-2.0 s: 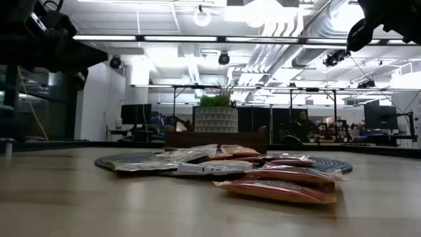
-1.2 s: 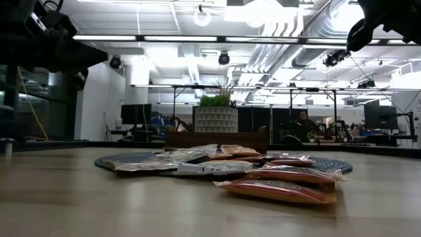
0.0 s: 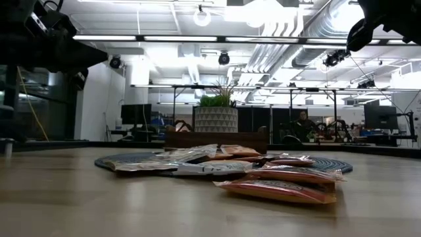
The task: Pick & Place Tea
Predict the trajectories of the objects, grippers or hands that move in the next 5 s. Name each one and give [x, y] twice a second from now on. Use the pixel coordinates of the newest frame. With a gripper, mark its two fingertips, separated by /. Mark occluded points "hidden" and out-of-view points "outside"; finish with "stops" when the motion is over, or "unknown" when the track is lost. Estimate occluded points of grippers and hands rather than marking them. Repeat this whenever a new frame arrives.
robot's left gripper: [107, 60]/[106, 60] [107, 60]/[106, 60] [107, 41]/[107, 41] [108, 38]/[108, 38] [109, 38]/[109, 38] [135, 75]/[135, 75] [146, 113]/[144, 113] [165, 133]/[157, 142] [169, 141]/[161, 153] [171, 140]/[164, 152] [172, 147]/[164, 159]

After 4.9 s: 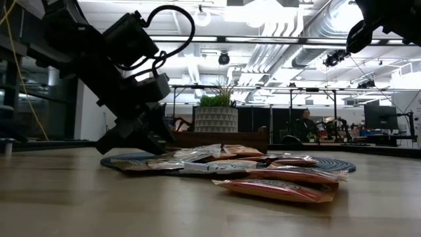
brown tea packet: [175, 151] [175, 151] [176, 149] [179, 144] [192, 130] [199, 97] [204, 59] [213, 51] [214, 47] [216, 35] [219, 26]
round blue woven placemat: [228, 164] [228, 164] [223, 164] [219, 163] stops
red and orange tea packet: [297, 174] [297, 174] [282, 172] [275, 171] stops
dark red tea packet: [291, 161] [291, 161] [282, 161] [276, 160] stops
white tea packet: [216, 167] [216, 167] [202, 167] [194, 166] stops
tan foil tea packet: [147, 165] [147, 165] [136, 163] [131, 163] stops
silver foil tea packet: [193, 154] [193, 154] [188, 153] [184, 153] stops
robot's left gripper: [172, 147]/[164, 159] [168, 152]/[163, 159] [163, 157]/[162, 157] [167, 145]/[167, 145] [180, 124]/[180, 124] [194, 79]/[194, 79] [198, 56]/[198, 56] [207, 54]/[207, 54] [208, 48]/[208, 48] [211, 36]/[211, 36] [214, 25]/[214, 25]
robot's right gripper: outside outside outside outside outside outside outside outside [325, 6]/[324, 7] outside outside

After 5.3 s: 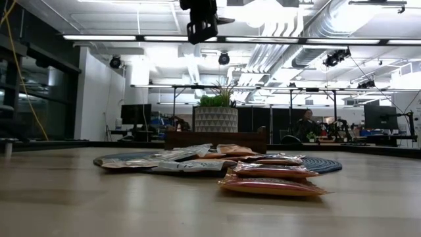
brown tea packet: [220, 20] [221, 15] [223, 13] [223, 13] [223, 14] [223, 14] [224, 15] [226, 20] [229, 33] [231, 45] [220, 61]
robot's left gripper: [217, 20]/[217, 20] [217, 16]/[217, 16] [219, 14]/[219, 14] [221, 13]/[221, 14] [220, 14]/[220, 14] [219, 16]/[219, 16] [219, 16]/[219, 16] [220, 16]/[220, 16] [222, 14]/[224, 17] [202, 20]/[210, 24] [179, 48]/[186, 47]
robot's right gripper: outside outside [252, 6]/[252, 7] [245, 8]/[248, 16] [238, 1]/[242, 18] outside/[232, 17] [231, 8]/[233, 17] [232, 12]/[232, 12] [232, 12]/[232, 12] [234, 27]/[234, 27] [225, 56]/[225, 56]

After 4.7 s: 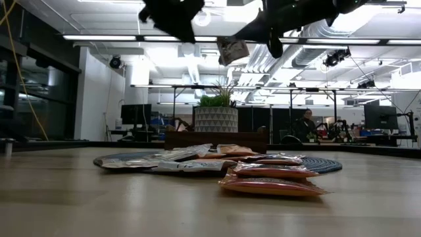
brown tea packet: [232, 50] [212, 69] [194, 88] [178, 103] [182, 113] [186, 118] hidden hidden hidden hidden hidden
robot's left gripper: [185, 44]/[193, 44] [159, 56]/[165, 54] [133, 47]/[137, 37] [123, 48]/[125, 37] [121, 50]/[123, 39] [121, 50]/[123, 40] [121, 50]/[123, 40] [121, 50]/[123, 40] [120, 54]/[122, 44] [136, 73]/[138, 64] [155, 107]/[160, 98]
robot's right gripper: [235, 36]/[235, 36] [214, 61]/[214, 61] [197, 74]/[197, 74] [181, 89]/[181, 89] [187, 101]/[187, 101] [190, 104]/[190, 104] [187, 100]/[189, 102] [180, 83]/[183, 87] [182, 63]/[186, 66] [200, 85]/[205, 89] [216, 105]/[216, 106]

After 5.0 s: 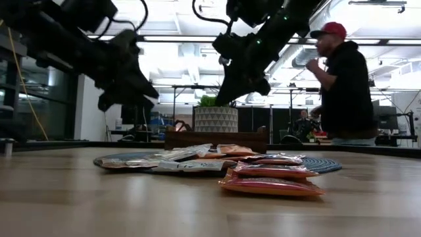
round blue woven placemat: [218, 163] [218, 163] [218, 163] [218, 163] [218, 163] [218, 163] [217, 166] [216, 170] [216, 172] [211, 172] [212, 174]
red cinnamon tea packet: [273, 186] [273, 186] [273, 186] [273, 186] [273, 186] [273, 186] [294, 194] [320, 203] [334, 208] [329, 206] [325, 209]
red and orange tea packet: [274, 170] [274, 170] [274, 170] [274, 170] [274, 170] [274, 170] [291, 174] [313, 178] [323, 180] [314, 178] [303, 178]
dark red tea packet: [275, 160] [275, 160] [275, 160] [275, 160] [275, 160] [275, 160] [281, 161] [289, 162] [293, 163] [287, 163] [281, 164]
white tea packet: [193, 166] [193, 166] [193, 166] [193, 166] [193, 166] [193, 166] [198, 169] [206, 174] [209, 176] [197, 176] [176, 178]
tan foil tea packet: [130, 163] [130, 163] [130, 163] [130, 163] [130, 163] [130, 163] [124, 167] [116, 172] [112, 174] [102, 174] [83, 173]
silver foil tea packet: [183, 153] [183, 153] [183, 153] [183, 153] [183, 153] [183, 153] [180, 155] [175, 157] [172, 157] [167, 157] [164, 157]
robot's left gripper: [155, 107]/[160, 98] [160, 129]/[167, 120] [160, 137]/[168, 128] [160, 137]/[167, 128] [160, 137]/[167, 128] [160, 137]/[167, 128] [159, 138]/[166, 130] [159, 139]/[166, 128] [174, 123]/[182, 111] [160, 138]/[171, 127] [166, 156]/[179, 146]
robot's right gripper: [216, 105]/[216, 106] [208, 130]/[208, 130] [206, 135]/[206, 135] [207, 143]/[207, 143] [205, 141]/[205, 141] [205, 137]/[205, 137] [202, 153]/[202, 153] [200, 160]/[200, 160] [195, 161]/[195, 161] [192, 160]/[192, 160] [188, 158]/[188, 158]

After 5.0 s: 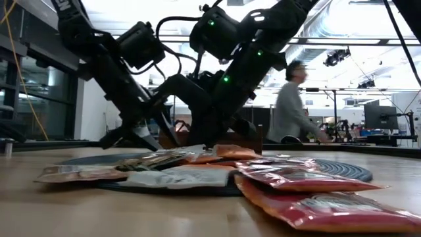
shiny beige tea packet: [180, 152] [185, 151] [185, 151] [186, 151] [190, 149] [197, 146] [203, 143] [207, 140] [209, 136] [211, 133] [215, 131]
round blue woven placemat: [212, 174] [218, 175] [218, 175] [218, 175] [219, 175] [222, 175] [225, 176] stops
red cinnamon tea packet: [325, 209] [327, 215] [329, 215] [329, 215] [330, 215] [332, 215] stops
red and orange tea packet: [303, 178] [300, 181] [302, 181] [302, 181] [308, 182] [317, 183] [326, 184] [330, 184] stops
dark red tea packet: [281, 164] [282, 165] [283, 165] [283, 165] [286, 165] [291, 165] [295, 165] stops
white tea packet: [176, 178] [164, 178] [166, 178] [166, 178] [170, 178] [176, 179] [183, 179] stops
tan foil tea packet: [83, 173] [72, 172] [74, 172] [74, 172] [77, 173] [82, 174] [87, 174] stops
orange tea packet: [237, 152] [240, 153] [241, 153] [241, 153] [243, 153] [245, 153] stops
robot's left gripper: [166, 156]/[179, 146] [172, 155]/[184, 146] [175, 153]/[183, 147] [179, 150]/[179, 150] [182, 145]/[182, 145] [184, 139]/[184, 139] [191, 132]/[191, 132] [195, 127]/[195, 127] [200, 121]/[200, 121] [201, 116]/[201, 116] [210, 105]/[210, 105]
robot's right gripper: [188, 158]/[188, 158] [189, 159]/[189, 159] [187, 158]/[187, 158] [185, 157]/[185, 157] [189, 147]/[189, 147] [187, 141]/[187, 141] [194, 89]/[194, 89] [214, 84]/[215, 85] [217, 100]/[219, 106] [222, 118]/[223, 123] [226, 123]/[227, 128]

